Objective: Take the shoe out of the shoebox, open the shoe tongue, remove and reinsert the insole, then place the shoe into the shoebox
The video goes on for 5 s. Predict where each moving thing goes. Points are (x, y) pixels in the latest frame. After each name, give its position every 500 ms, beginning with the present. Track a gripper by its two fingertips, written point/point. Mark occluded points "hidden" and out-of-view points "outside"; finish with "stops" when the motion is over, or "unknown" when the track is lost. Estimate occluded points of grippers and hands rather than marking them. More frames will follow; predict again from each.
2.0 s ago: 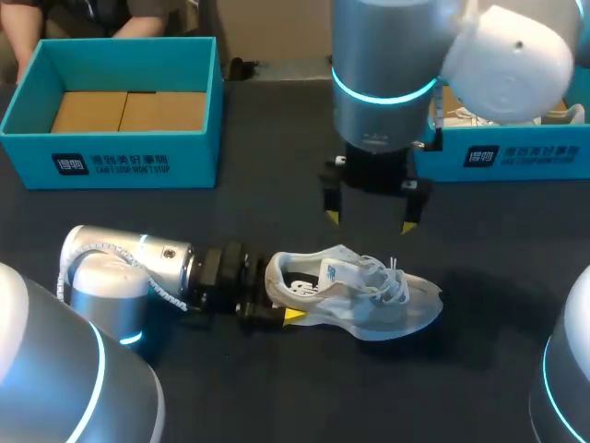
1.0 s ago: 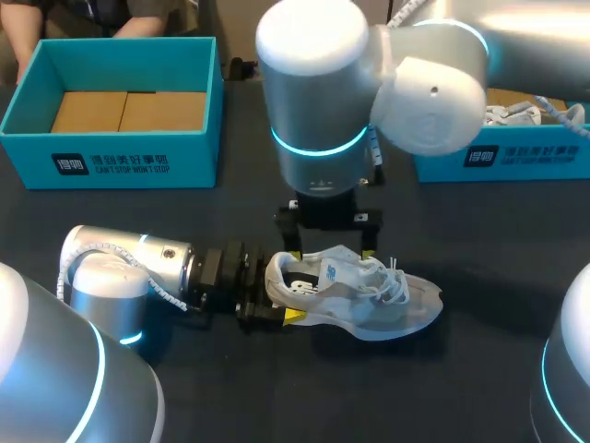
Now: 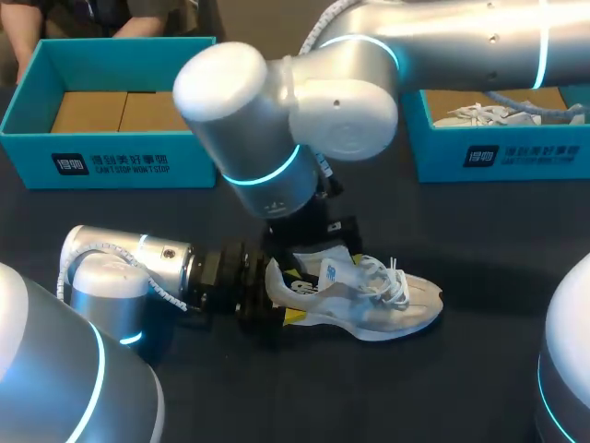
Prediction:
robot's right gripper: (303, 274)/(353, 262) (321, 282)/(367, 265) (325, 287)/(369, 269) (335, 284)/(381, 267) (339, 278)/(378, 267) (356, 276)/(364, 275) (379, 270)/(381, 270) (395, 269)/(397, 270) (407, 276)/(409, 277) (411, 281)/(412, 282) (414, 284)/(416, 285)

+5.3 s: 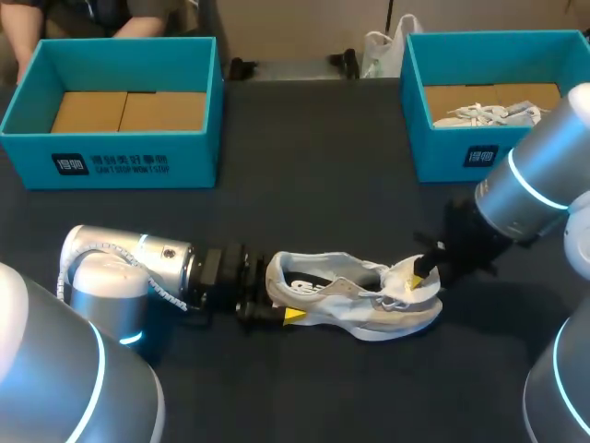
robot's right gripper: (414, 286)/(423, 290) (431, 282)/(449, 290) (447, 262)/(465, 268) (432, 232)/(434, 232) (384, 233)/(384, 233) (376, 232)/(376, 232) (353, 238)/(353, 238) (334, 239)/(334, 239) (326, 250)/(326, 250) (310, 269)/(310, 269) (308, 275)/(308, 275)

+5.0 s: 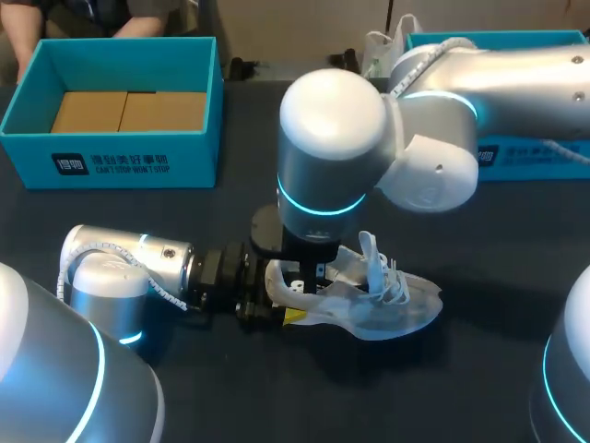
robot's right gripper: (308, 275)/(308, 275) (311, 281)/(311, 281) (323, 288)/(323, 288) (341, 288)/(342, 287) (348, 301)/(351, 285) (343, 310)/(346, 290) (343, 317)/(346, 300) (339, 317)/(340, 312) (339, 313)/(340, 310) (347, 301)/(348, 298) (348, 288)/(348, 286)

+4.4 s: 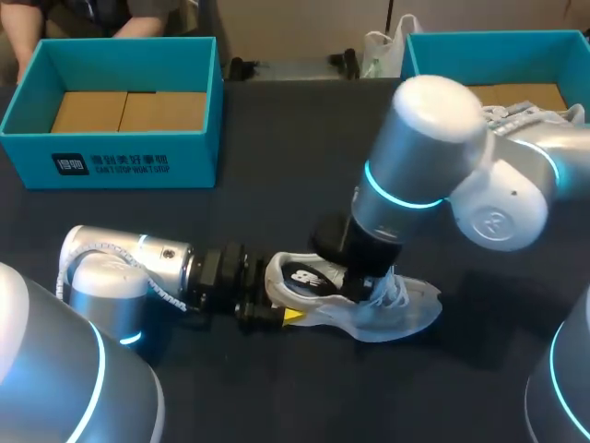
black insole: (350, 293) (348, 291) (346, 289) (342, 287) stops
robot's right gripper: (344, 303)/(345, 300) (349, 289)/(349, 287) (345, 291)/(345, 288) (335, 295)/(337, 277) (337, 293)/(342, 264) (324, 292)/(328, 269) (322, 284)/(325, 265) (321, 284)/(322, 262) (317, 283)/(318, 259) (317, 286)/(319, 258) (322, 285)/(325, 261)

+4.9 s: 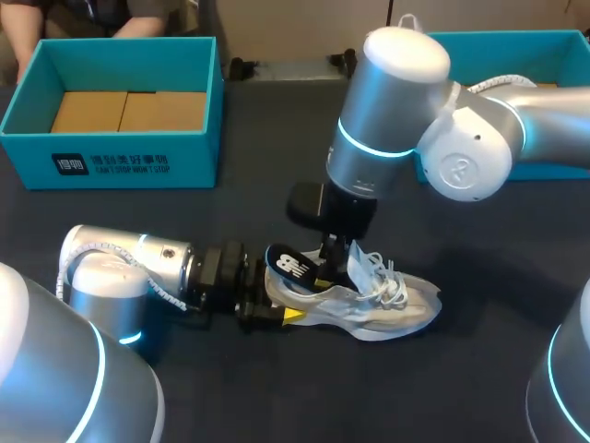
robot's right gripper: (322, 286)/(324, 261) (322, 294)/(327, 268) (330, 293)/(337, 266) (327, 297)/(334, 271) (326, 298)/(332, 272) (327, 299)/(330, 281) (327, 293)/(329, 286) (329, 290)/(333, 275) (328, 291)/(331, 276) (327, 296)/(328, 289) (328, 292)/(328, 290)

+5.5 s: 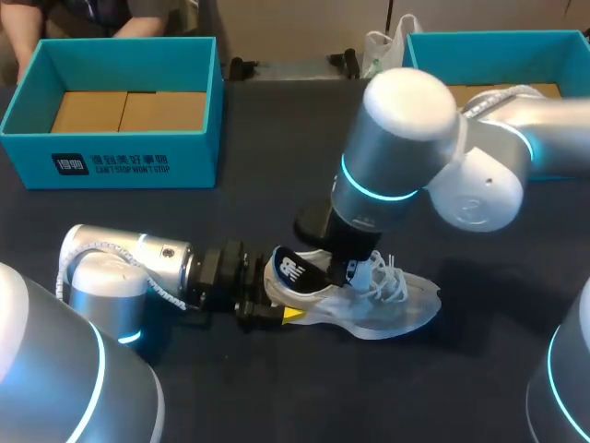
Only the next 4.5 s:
black insole: (337, 286) (332, 281) (324, 279) stops
robot's right gripper: (332, 281)/(333, 279) (334, 275)/(335, 273) (325, 273)/(325, 272) (318, 269)/(318, 267) (314, 268)/(313, 262) (314, 265)/(308, 244) (314, 268)/(306, 237) (312, 257)/(303, 234) (306, 257)/(295, 240) (304, 261)/(292, 249)

